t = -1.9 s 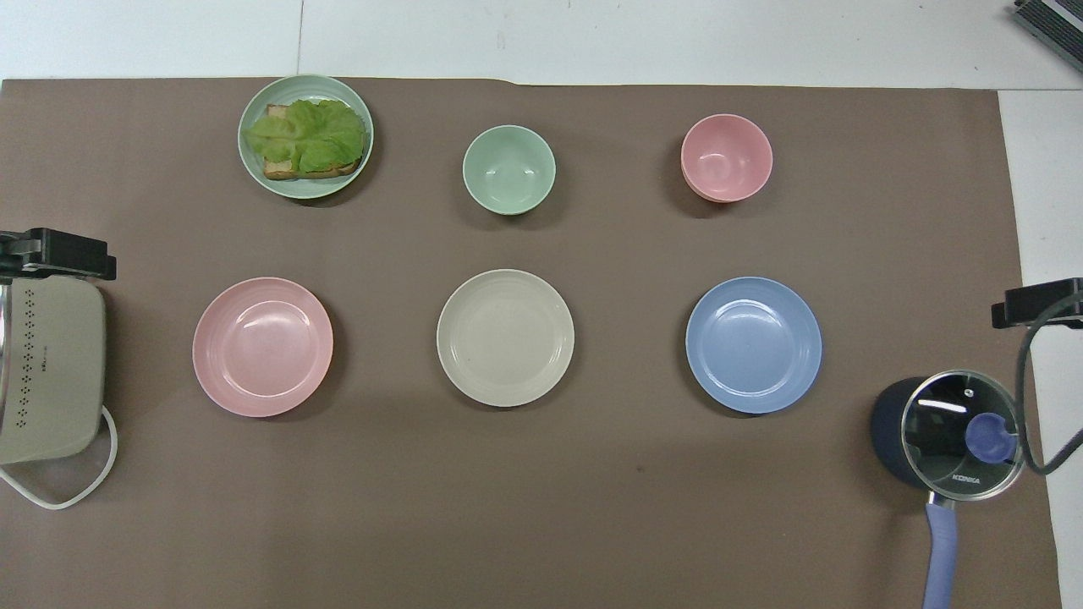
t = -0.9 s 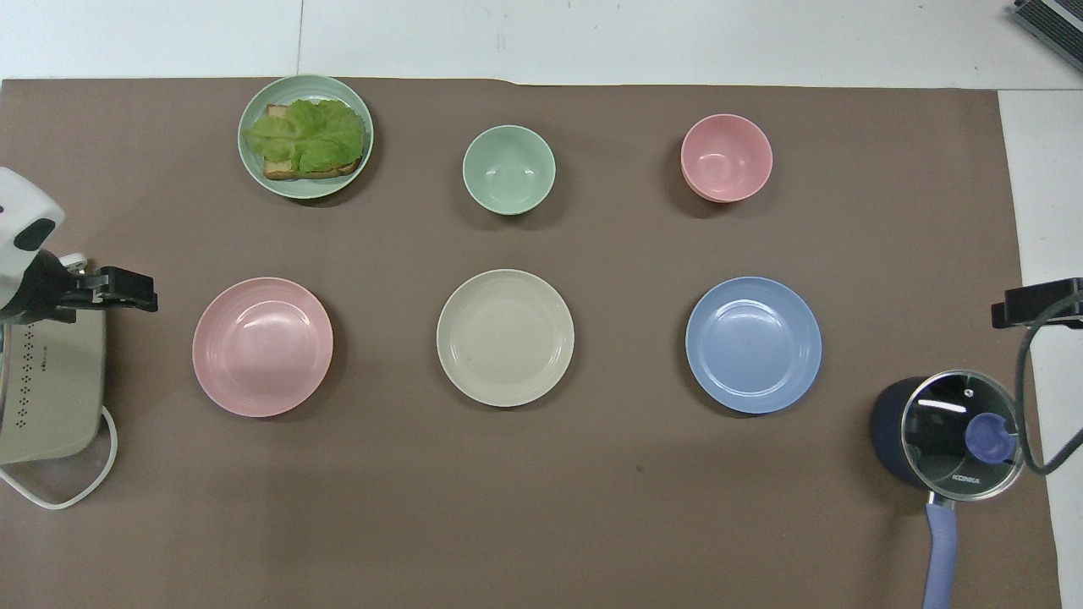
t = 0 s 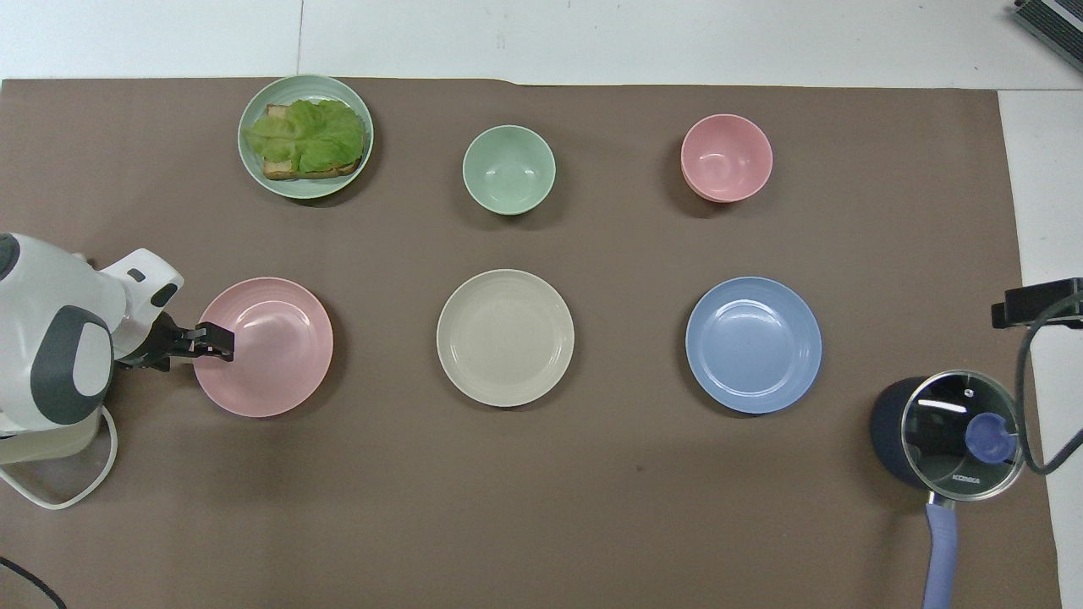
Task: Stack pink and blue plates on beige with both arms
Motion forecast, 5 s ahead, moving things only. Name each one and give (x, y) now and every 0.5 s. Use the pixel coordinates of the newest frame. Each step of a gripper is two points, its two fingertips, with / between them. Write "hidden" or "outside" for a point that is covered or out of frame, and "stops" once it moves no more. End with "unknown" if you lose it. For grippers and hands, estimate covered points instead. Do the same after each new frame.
pink plate: (262, 347) (264, 334) (280, 312) (387, 304) (484, 332) (500, 337) stops
robot's left gripper: (225, 351)/(165, 362) (205, 358)/(196, 360) (198, 324)/(195, 325) (317, 322)/(314, 324) (415, 346)/(411, 347) (443, 349)/(440, 350) (456, 342)/(419, 353) (386, 300)/(323, 318) (200, 253)/(120, 265) (129, 261)/(32, 268) (122, 281)/(22, 287)
robot's right gripper: outside/(999, 318) outside/(999, 318) outside/(999, 318) outside/(999, 318) outside/(999, 318) outside/(998, 317) outside/(996, 310) outside/(994, 311) outside/(992, 311) (1066, 303)/(973, 299) (961, 287)/(884, 291)

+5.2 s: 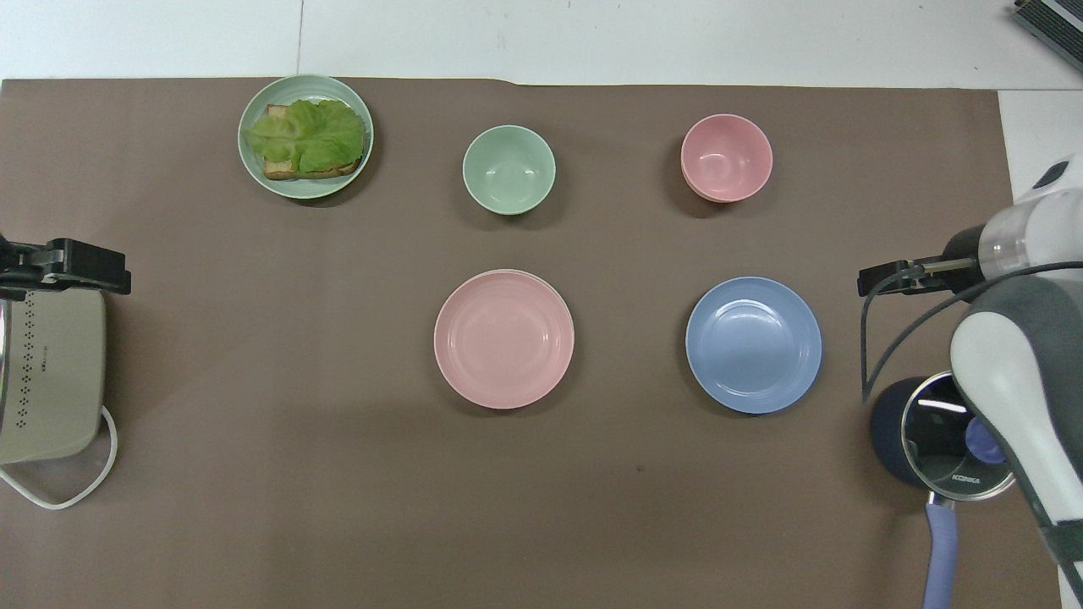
blue plate: (753, 345) (753, 345) (753, 345) (753, 345) (754, 345) (751, 345) (700, 343) (562, 337) (519, 337) (505, 340) (508, 337)
robot's right gripper: (932, 282)/(860, 287) (881, 296)/(819, 303) (857, 314)/(800, 323) (841, 333)/(793, 345) (814, 342)/(805, 344) (823, 331)/(820, 332) (766, 340)/(763, 340) (632, 343)/(629, 343) (590, 347)/(587, 346) (570, 351)/(567, 350) (605, 331)/(561, 324)

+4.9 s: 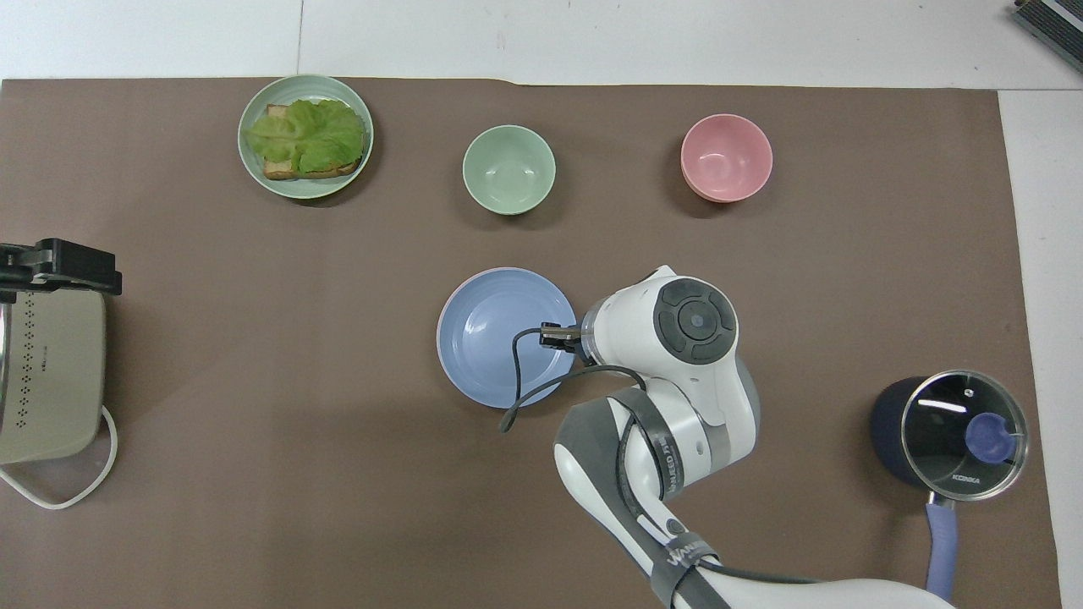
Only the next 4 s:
robot's right gripper: (592, 345)/(559, 340) (727, 283)/(661, 276) (860, 275)/(785, 268) (982, 310)/(897, 303) (1057, 311)/(972, 304) outside/(1031, 309) outside/(1023, 316) (1074, 307)/(976, 312) (1070, 312)/(973, 317)

